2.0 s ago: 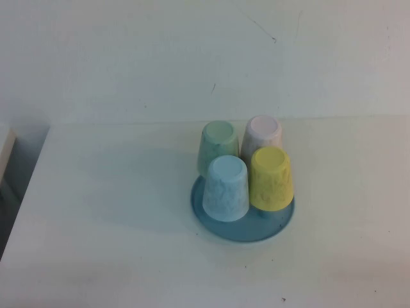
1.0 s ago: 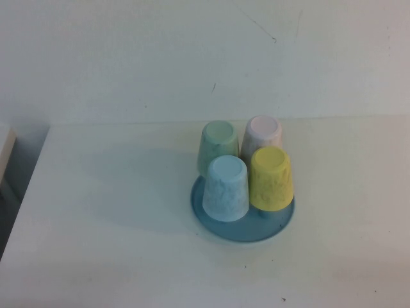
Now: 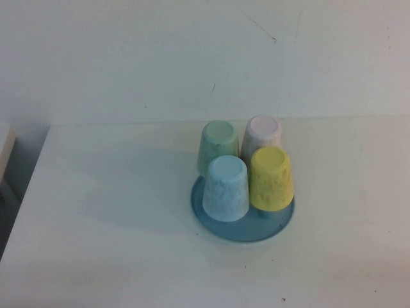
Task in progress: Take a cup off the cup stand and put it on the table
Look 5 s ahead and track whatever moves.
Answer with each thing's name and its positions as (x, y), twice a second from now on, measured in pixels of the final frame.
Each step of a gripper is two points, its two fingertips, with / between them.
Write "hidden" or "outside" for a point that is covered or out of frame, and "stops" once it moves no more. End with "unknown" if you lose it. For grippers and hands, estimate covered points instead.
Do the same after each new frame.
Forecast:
robot's right gripper: outside outside outside outside outside outside outside outside (342, 174)/(351, 155) (283, 179)/(299, 147) (270, 182)/(286, 153)

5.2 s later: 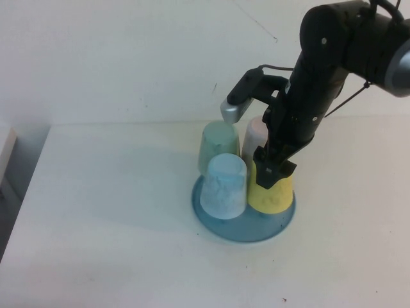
yellow cup: (271, 182) (272, 181) (275, 163) (293, 133) (315, 171) (314, 185) (303, 176) (291, 176) stops
robot's left gripper: outside outside outside outside outside outside outside outside outside (113, 301)/(113, 301) (124, 176)/(140, 185)
robot's right gripper: (263, 183)/(279, 154) (261, 186)/(276, 159) (263, 179)/(277, 155) (284, 109)/(305, 79) (318, 200)/(334, 189) (336, 156)/(337, 177) (303, 160)/(302, 205) (302, 150)/(300, 195) stops

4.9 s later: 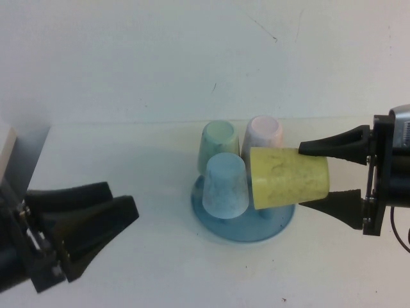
yellow cup: (289, 177) (289, 177) (289, 176) (289, 166) (291, 152) (296, 142) (297, 136) (279, 146) (237, 171) (194, 196) (155, 195)
robot's left gripper: (114, 192)/(133, 204) (189, 160)/(201, 171) (213, 147)/(224, 155) (248, 160)/(260, 167) (290, 153)/(304, 162) (315, 155)/(317, 156) (314, 154)/(315, 155) (312, 157)/(313, 158) (316, 166)/(317, 167) (215, 221)/(216, 223) (152, 210)/(153, 212)
robot's right gripper: (301, 152)/(300, 193) (301, 152)/(300, 193) (301, 150)/(300, 194) (301, 147)/(300, 192) (302, 128)/(299, 172) (306, 118)/(302, 157) (306, 117)/(304, 150) (303, 124)/(302, 147) (320, 123)/(320, 145) (351, 114)/(353, 133) (349, 126)/(353, 141)

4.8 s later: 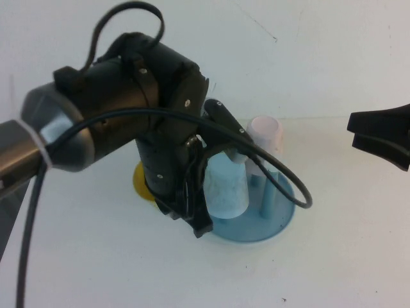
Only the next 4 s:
yellow cup: (164, 191) (142, 201) (135, 207) (138, 209) (142, 211) stops
robot's left gripper: (178, 210)/(179, 212) (138, 219)/(139, 220) (149, 232)/(150, 234) (147, 207)/(161, 222) (162, 163)/(163, 164) (123, 235)/(124, 235) (35, 292)/(36, 292) outside outside
robot's right gripper: (350, 122)/(353, 137) (348, 129)/(352, 143) (348, 129)/(352, 143) (348, 129)/(352, 144) (355, 123)/(358, 134) (398, 94)/(398, 94) outside outside outside

